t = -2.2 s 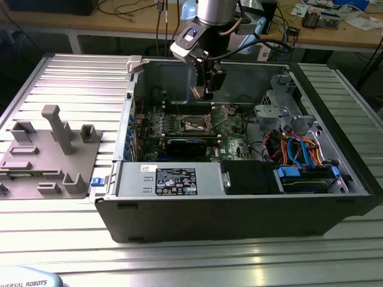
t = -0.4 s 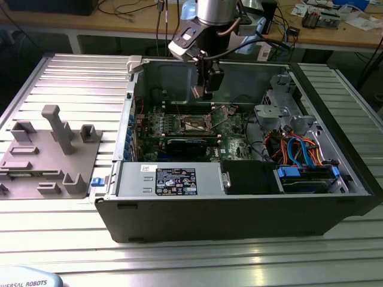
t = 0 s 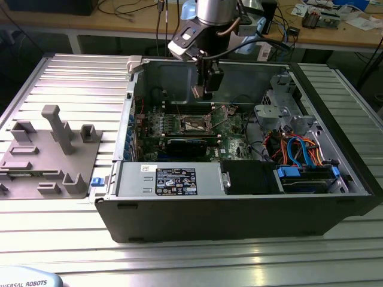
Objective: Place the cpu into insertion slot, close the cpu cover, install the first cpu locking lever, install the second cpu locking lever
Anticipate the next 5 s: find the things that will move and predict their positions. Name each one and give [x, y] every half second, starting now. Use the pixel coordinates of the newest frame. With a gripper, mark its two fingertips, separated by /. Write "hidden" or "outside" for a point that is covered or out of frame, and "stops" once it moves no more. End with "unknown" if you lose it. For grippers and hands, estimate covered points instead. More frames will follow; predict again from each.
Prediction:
cpu chip: [201, 91] [201, 91] [201, 91] [201, 91] [201, 92] [201, 94] [201, 95] [200, 96] [200, 98] stops
black two-finger gripper: [202, 85]/[207, 99] [202, 85]/[207, 99] [202, 85]/[207, 99] [203, 85]/[206, 99] [203, 86]/[206, 100] [203, 88]/[205, 102] [203, 90]/[205, 103] [203, 91]/[205, 104] [203, 92]/[204, 105] stops

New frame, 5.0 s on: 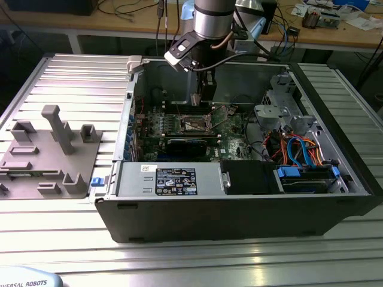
cpu chip: [200, 100] [200, 101] [200, 102] [199, 103] [199, 104] [199, 105] stops
black two-finger gripper: [203, 94]/[204, 108] [203, 95]/[204, 109] [202, 96]/[204, 109] [202, 97]/[203, 110] [202, 98]/[203, 111] [202, 99]/[203, 112] stops

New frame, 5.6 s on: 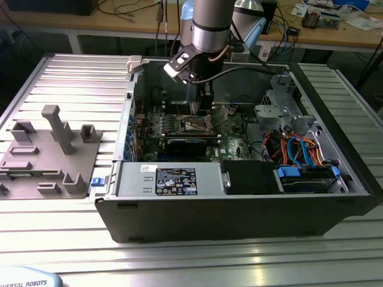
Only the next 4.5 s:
cpu chip: [198, 108] [198, 109] [198, 109] [198, 109] [197, 111] [197, 112] [196, 113] [196, 114] [195, 116] [195, 117]
black two-finger gripper: [201, 103]/[202, 115] [201, 103]/[202, 116] [201, 104]/[202, 116] [201, 104]/[202, 117] [200, 105]/[201, 118] [200, 107]/[200, 120] [199, 108]/[200, 121] [199, 109]/[199, 121] [198, 110]/[199, 123] [198, 112]/[198, 125]

